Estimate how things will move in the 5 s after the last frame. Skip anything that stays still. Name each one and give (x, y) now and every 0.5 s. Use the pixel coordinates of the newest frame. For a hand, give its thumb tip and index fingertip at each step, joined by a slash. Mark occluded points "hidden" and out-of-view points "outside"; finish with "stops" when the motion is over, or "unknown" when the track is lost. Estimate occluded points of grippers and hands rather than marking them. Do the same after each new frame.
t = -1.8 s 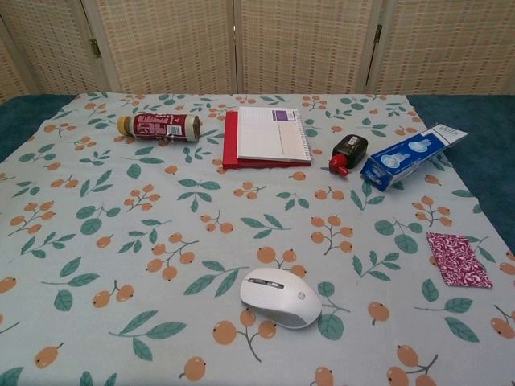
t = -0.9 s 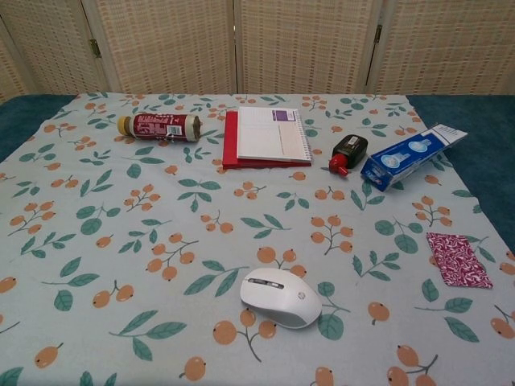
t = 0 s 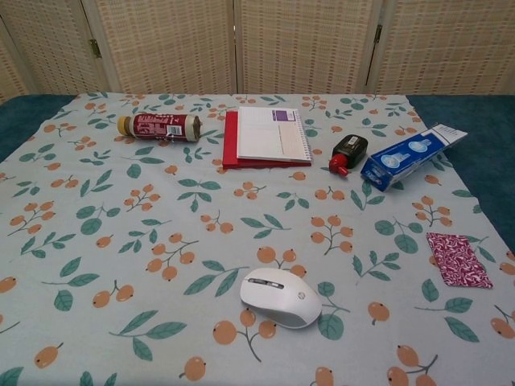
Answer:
magenta patterned playing card: (458, 260) (458, 260) (458, 260) (424, 258) (394, 258) (388, 259) stops
magenta patterned playing card: (458, 260) (458, 260) (458, 260) (448, 258) (439, 257) (439, 257) (438, 257) (437, 266) (443, 291) (435, 300) (453, 321)
right robot hand: outside (502, 282)/(480, 240) (478, 295)/(461, 253) (442, 296)/(427, 253) (413, 296)/(400, 251) (434, 286)/(420, 241) (457, 283)/(443, 240) (457, 302)/(439, 256) (479, 337)/(450, 280) (457, 353)/(423, 290) (482, 378)/(439, 308)

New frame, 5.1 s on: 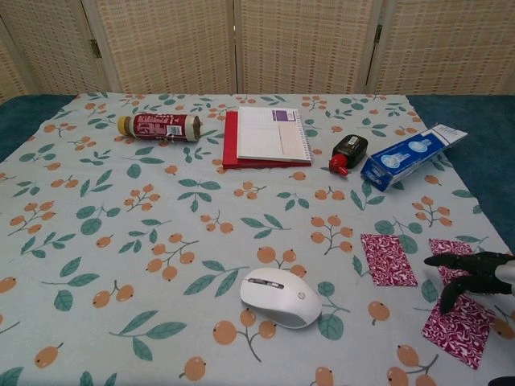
magenta patterned playing card: (460, 266) (460, 266) (460, 266) (460, 266) (460, 266) (456, 260) (455, 260) (457, 257) (438, 243) (406, 246) (387, 251)
right robot hand: (490, 384)/(444, 312) (499, 328)/(461, 262) (496, 298)/(466, 239) (487, 292)/(460, 236) (479, 294)/(452, 236) (469, 290)/(445, 234) (469, 290)/(446, 234) (474, 285)/(452, 231) (458, 273)/(434, 219) (425, 273)/(401, 221) (404, 277)/(379, 226)

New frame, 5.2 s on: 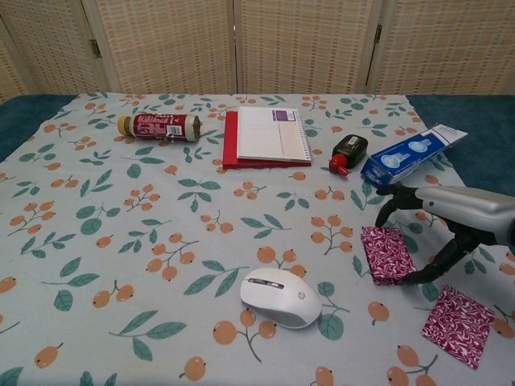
magenta patterned playing card: (458, 326) (458, 326) (458, 326) (458, 326) (458, 326) (459, 324) (464, 307) stops
right robot hand: (404, 279)/(379, 226) (405, 284)/(377, 229) (417, 291)/(381, 227) (416, 330)/(372, 256) (424, 347)/(377, 269) (434, 347)/(386, 270) (469, 335)/(420, 259) (487, 341)/(434, 263) (489, 343)/(437, 266) (487, 339)/(437, 264) (488, 340)/(441, 267)

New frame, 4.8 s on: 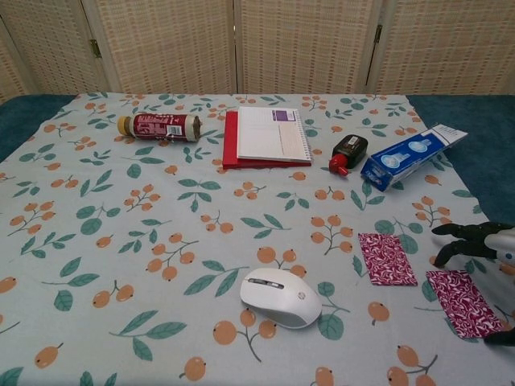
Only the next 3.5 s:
magenta patterned playing card: (465, 303) (467, 306) (451, 277) (406, 259) (388, 254) (387, 257) (388, 260) (388, 261)
right robot hand: (486, 339)/(438, 265) (490, 340)/(446, 270) (476, 306)/(443, 245) (425, 283)/(402, 231) (405, 278)/(383, 228) (402, 282)/(378, 230) (411, 273)/(384, 216) outside

